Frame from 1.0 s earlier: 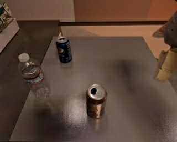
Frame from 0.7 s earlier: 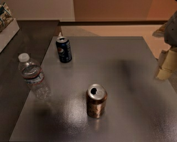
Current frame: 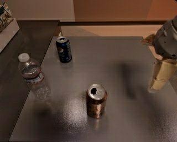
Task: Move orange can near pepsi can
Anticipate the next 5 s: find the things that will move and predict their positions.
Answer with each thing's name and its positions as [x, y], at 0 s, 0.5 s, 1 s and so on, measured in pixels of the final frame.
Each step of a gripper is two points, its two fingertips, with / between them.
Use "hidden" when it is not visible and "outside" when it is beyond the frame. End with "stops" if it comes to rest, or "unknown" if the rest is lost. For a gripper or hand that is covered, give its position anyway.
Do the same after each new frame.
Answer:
orange soda can: [97, 101] [97, 101] [97, 101] [97, 101] [97, 101] [97, 101] [97, 101] [95, 101] [92, 98] [83, 82] [81, 67]
robot gripper: [140, 42]/[151, 91] [127, 53]/[140, 103] [116, 64]/[129, 115] [108, 68]/[118, 118] [102, 69]/[110, 121] [96, 71]/[104, 123] [92, 77]/[98, 123] [88, 86]/[90, 111] [85, 83]/[87, 107] [77, 67]/[77, 89] [75, 53]/[73, 72]

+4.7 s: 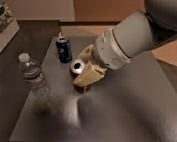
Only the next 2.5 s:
orange soda can: [80, 76] [81, 63] [84, 55] [83, 56] [81, 56] [79, 56]
robot gripper: [74, 62]/[74, 82] [76, 49]/[73, 66] [80, 43]/[77, 57] [79, 44]/[76, 57] [77, 45]/[74, 57] [75, 44]/[71, 56]

